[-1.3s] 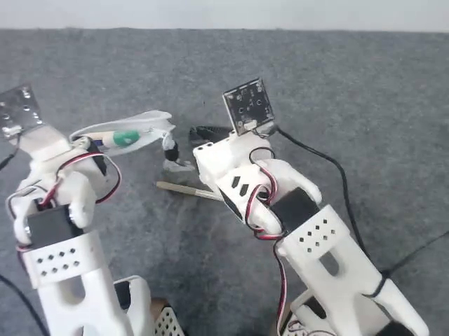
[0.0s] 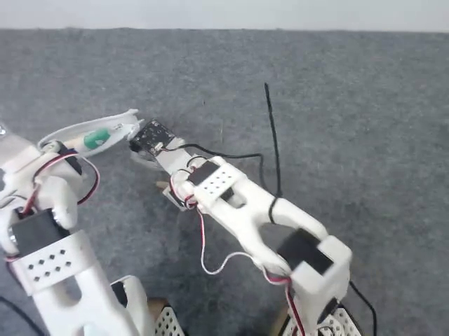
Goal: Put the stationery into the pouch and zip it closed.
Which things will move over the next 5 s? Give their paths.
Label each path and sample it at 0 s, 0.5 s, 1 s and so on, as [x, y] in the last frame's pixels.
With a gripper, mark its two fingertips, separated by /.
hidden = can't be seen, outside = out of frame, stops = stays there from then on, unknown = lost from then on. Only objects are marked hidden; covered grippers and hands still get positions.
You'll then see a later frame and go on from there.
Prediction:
beige pen: [193, 191] [207, 188] [222, 184] [236, 181] [229, 180] [228, 182] [229, 184] [228, 186] [224, 187] stops
right gripper: [175, 192]/[191, 176] [190, 186]/[204, 172] [205, 179]/[217, 168] [220, 173]/[230, 164] [214, 173]/[223, 164] [211, 173]/[220, 164] [209, 172]/[217, 165] [207, 173]/[214, 166] [205, 178]/[213, 170] stops

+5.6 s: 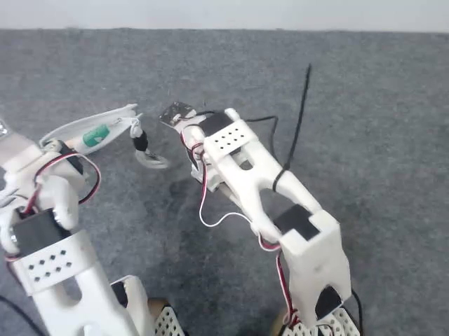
white mesh zipper pouch: [93, 133] [95, 132] [124, 130] [152, 129] [152, 129] [152, 129] [152, 129] [149, 130] [147, 130] [152, 129] [151, 130]
beige pen: [227, 190] [238, 195] [227, 183] [216, 171] [193, 138] [178, 119] [175, 122] [162, 130] [149, 139] [151, 137] [144, 138]
green and white glue stick: [96, 135] [98, 134] [127, 133] [156, 132] [155, 132] [155, 132] [155, 132] [152, 131] [148, 128] [145, 126] [132, 127]
left gripper: [52, 142]/[58, 141] [55, 141]/[61, 139] [80, 132]/[86, 132] [105, 124]/[111, 124] stops
right gripper: [209, 179]/[215, 173] [215, 175]/[222, 169] [212, 169]/[228, 162] [209, 164]/[234, 155] [191, 130]/[216, 125] [178, 111]/[202, 108] [175, 113]/[196, 111] [165, 124]/[184, 118] [161, 141]/[179, 129] [176, 144]/[190, 134] [181, 140]/[184, 135]

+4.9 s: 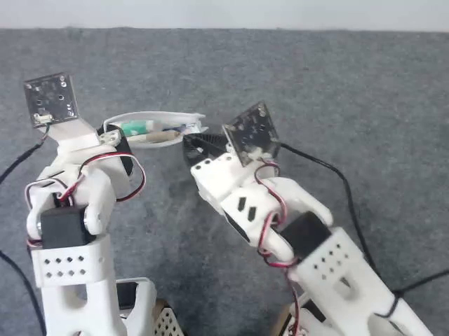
white mesh zipper pouch: [152, 129] [145, 131] [149, 128] [140, 127] stops
green and white glue stick: [135, 127] [119, 127] [128, 129] [122, 131] stops
left gripper: [104, 125]/[110, 125] [103, 125]/[109, 125] [100, 126]/[106, 125] [90, 128]/[97, 126] stops
right gripper: [184, 140]/[187, 135] [170, 141]/[173, 135] [192, 150]/[199, 146] [180, 172]/[184, 145] [171, 158]/[183, 146] [169, 158]/[181, 148] [168, 156]/[182, 144] [167, 154]/[182, 139] [168, 151]/[181, 140] [167, 149]/[182, 136] [164, 149]/[180, 137]

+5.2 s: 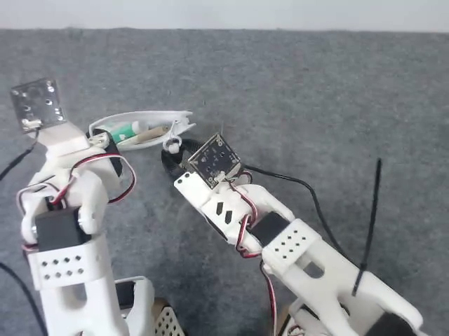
white mesh zipper pouch: [140, 129] [151, 141] [200, 167] [232, 185] [243, 182] [244, 179] [241, 174] [235, 168] [228, 162] [226, 158] [227, 155]
beige pen: [137, 138] [154, 157] hidden hidden hidden hidden hidden hidden hidden hidden hidden
green and white glue stick: [123, 132] hidden hidden hidden [236, 184] [240, 181] hidden hidden hidden hidden hidden
left gripper: [91, 130]/[98, 128] [96, 127]/[126, 125] [144, 136]/[194, 155] [164, 144]/[215, 180] [140, 162]/[187, 197] [167, 173]/[204, 206] [183, 178]/[211, 204] [192, 178]/[212, 196] [200, 178]/[212, 187] [204, 176]/[212, 182] [204, 175]/[212, 181]
right gripper: [163, 150]/[178, 139] [169, 215]/[181, 203] [172, 245]/[186, 229] [180, 237]/[198, 220] [203, 218]/[222, 203] [208, 215]/[228, 198] [213, 205]/[233, 188] [217, 190]/[238, 176] [222, 175]/[243, 164] [228, 162]/[248, 152] [234, 148]/[250, 141]

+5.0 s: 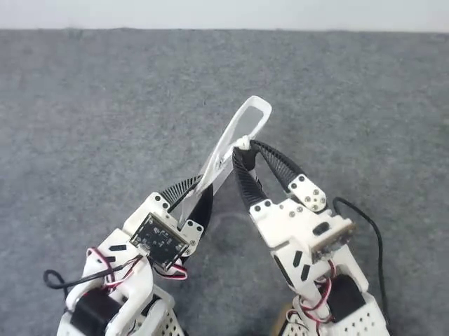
white mesh zipper pouch: [227, 155] [224, 153] [223, 152] [223, 152] [223, 152] [219, 151] [216, 150] [216, 150] [213, 150] [267, 129] [241, 140]
left gripper: [204, 175]/[212, 181] [201, 175]/[209, 182] [200, 175]/[208, 182] [200, 175]/[208, 182] [200, 175]/[208, 182] [198, 174]/[206, 180] [197, 173]/[206, 178] [197, 172]/[207, 177] [196, 169]/[206, 173] [202, 177]/[206, 179] [202, 176]/[210, 182]
right gripper: [234, 148]/[250, 141] [263, 108]/[273, 106] [268, 114]/[283, 106] [255, 150]/[285, 131] [244, 155]/[278, 133] [237, 144]/[259, 127] [239, 133]/[254, 119] [241, 118]/[255, 103] [235, 99]/[250, 85] [325, 72]/[338, 67] [267, 98]/[281, 85]

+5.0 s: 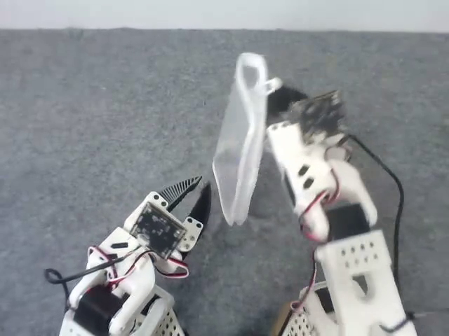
white mesh zipper pouch: [241, 140] [221, 156] [212, 158] [210, 157] [219, 157] [223, 157] stops
left gripper: [202, 176]/[210, 182] [185, 167]/[229, 186] [194, 168]/[232, 189] [189, 155]/[209, 163] [196, 158]/[211, 166] [200, 159]/[211, 166] stops
right gripper: [267, 98]/[281, 85] [230, 136]/[241, 120] [219, 144]/[231, 128] [220, 151]/[233, 136] [223, 176]/[246, 152] [217, 187]/[243, 156] [222, 157]/[234, 145] [233, 123]/[241, 119] [243, 100]/[251, 96] [270, 83]/[280, 80] [262, 126]/[289, 111]

